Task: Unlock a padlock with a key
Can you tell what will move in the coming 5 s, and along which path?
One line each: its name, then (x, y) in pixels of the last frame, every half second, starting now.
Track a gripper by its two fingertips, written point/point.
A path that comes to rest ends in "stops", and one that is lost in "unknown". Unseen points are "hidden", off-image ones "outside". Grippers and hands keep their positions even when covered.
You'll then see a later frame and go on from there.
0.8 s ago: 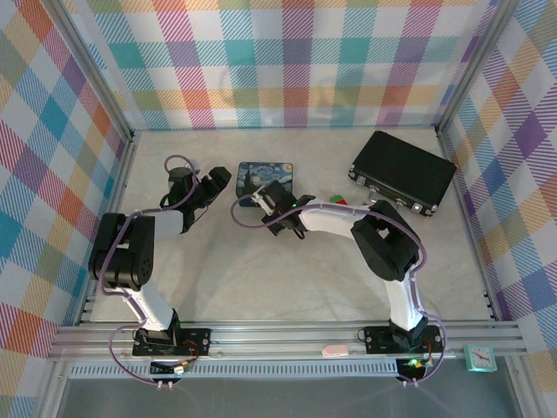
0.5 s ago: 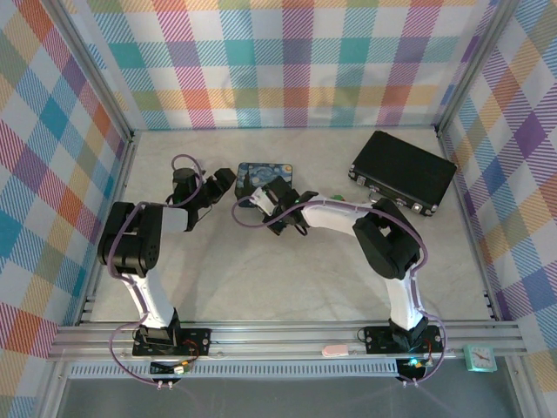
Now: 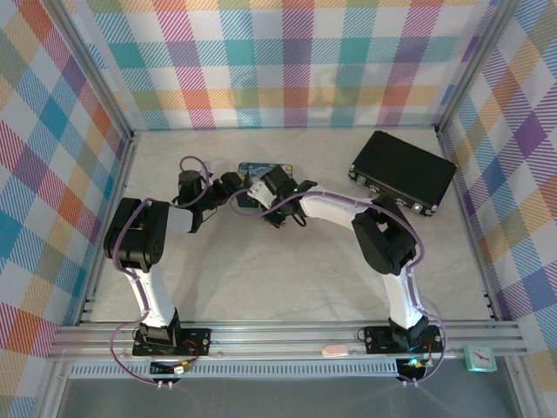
robot's left gripper: (234, 182)/(242, 175) (232, 183)/(241, 175) (232, 181)/(240, 173) (231, 183)/(239, 175) (232, 167)/(241, 160) (241, 176)/(249, 171) (233, 178)/(245, 170) (238, 193)/(245, 187) (255, 201)/(260, 197) (259, 196)/(259, 196) (258, 195)/(258, 195)
robot's right gripper: (269, 211)/(270, 210) (264, 219)/(274, 209) (266, 217)/(275, 209) (271, 208)/(273, 206) (275, 211)/(276, 209) (273, 208)/(273, 207) (272, 210)/(273, 209) (267, 209)/(268, 208) (266, 209)/(267, 209) (265, 210)/(269, 207) (274, 187)/(299, 185)

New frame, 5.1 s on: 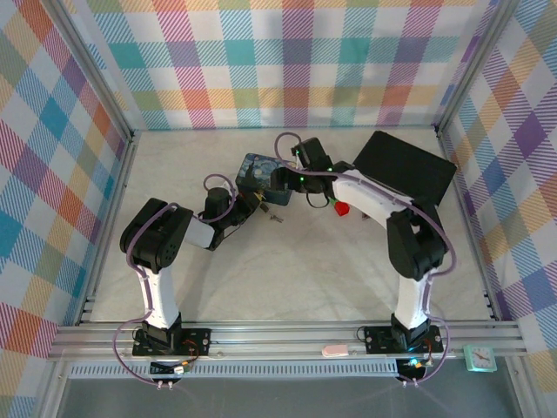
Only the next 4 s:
small black padlock: (263, 206) (261, 206) (255, 202) (251, 213) (259, 232) (266, 244) stops
small keys on a ring: (275, 218) (274, 217) (269, 211) (267, 218) (268, 239) (272, 254) stops
robot's left gripper: (257, 194)/(257, 194) (254, 194)/(254, 194) (245, 193)/(245, 192) (242, 202)/(242, 202) (258, 225)/(258, 225) (268, 230)/(270, 230) (255, 224)/(271, 223) (175, 195)/(203, 189) (162, 207)/(187, 202)
robot's right gripper: (276, 180)/(301, 180) (278, 178)/(301, 183) (277, 179)/(298, 188) (274, 178)/(300, 184) (290, 191)/(318, 192) (300, 197)/(329, 197) (323, 199)/(353, 196) (368, 208)/(398, 208) (376, 204)/(405, 206)

